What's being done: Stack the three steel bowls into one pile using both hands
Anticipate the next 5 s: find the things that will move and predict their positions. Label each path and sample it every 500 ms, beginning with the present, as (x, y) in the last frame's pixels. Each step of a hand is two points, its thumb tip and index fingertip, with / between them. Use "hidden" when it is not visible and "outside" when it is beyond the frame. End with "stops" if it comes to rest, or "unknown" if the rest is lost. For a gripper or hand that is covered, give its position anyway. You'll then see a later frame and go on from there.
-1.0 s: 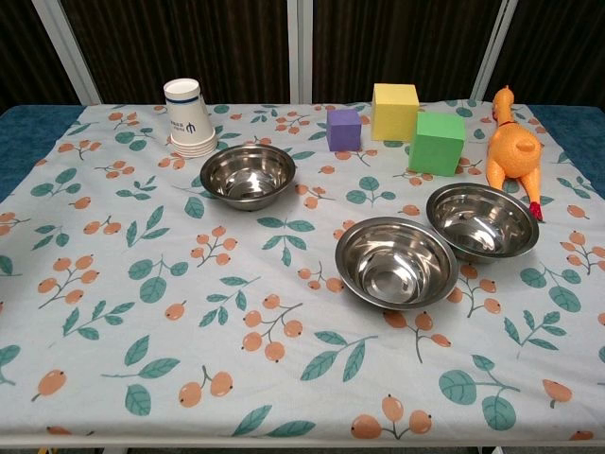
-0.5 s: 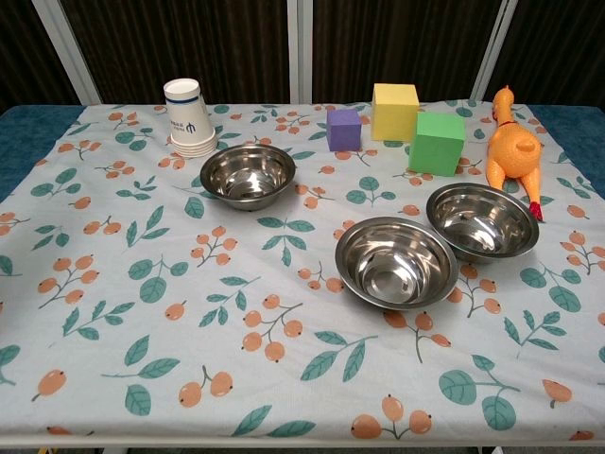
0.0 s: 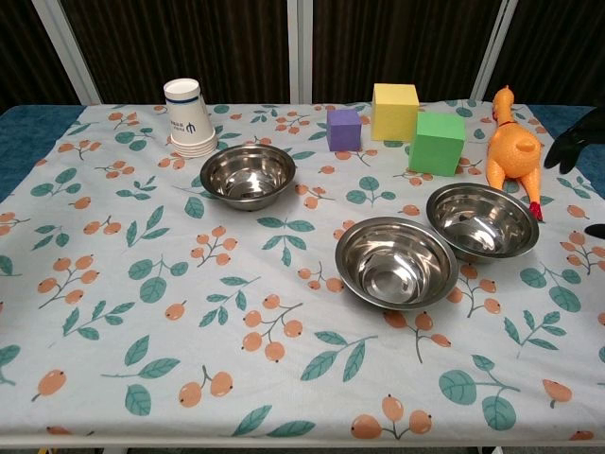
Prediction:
steel bowl: (482, 223) (482, 223) (475, 218) (479, 203) (492, 170) (423, 214) (394, 260) stops
left robot hand: outside outside outside outside outside outside outside (16, 236)/(94, 152) (86, 225)/(157, 159) (162, 221)/(222, 179) (194, 216)/(240, 186)
right robot hand: (585, 230)/(547, 166) (524, 266)/(487, 215) (495, 256)/(484, 234) (485, 241)/(485, 230) (487, 215)/(485, 200) (431, 265)/(424, 249) (466, 318)/(369, 213) outside outside outside outside

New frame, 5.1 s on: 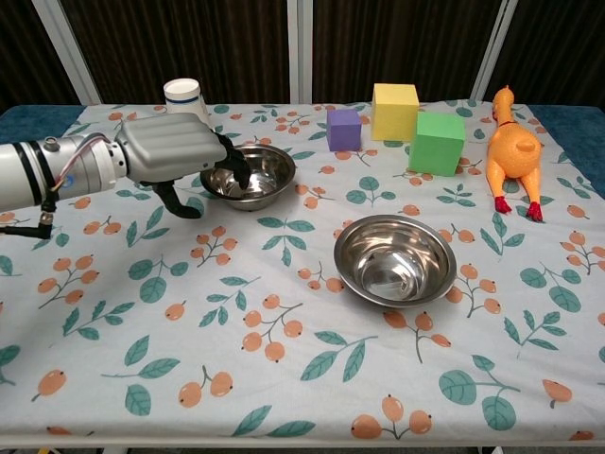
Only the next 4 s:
steel bowl: (248, 177) (248, 177) (244, 181) (248, 178) (265, 160) (325, 193) (387, 217) (401, 232) (397, 247)
left robot hand: (199, 215)/(243, 186) (215, 205)/(232, 193) (219, 209)/(224, 198) (223, 204)/(223, 193) (239, 198)/(234, 185) (293, 239)/(286, 226) (344, 266)/(348, 252) (351, 255)/(377, 234) (340, 237)/(395, 204)

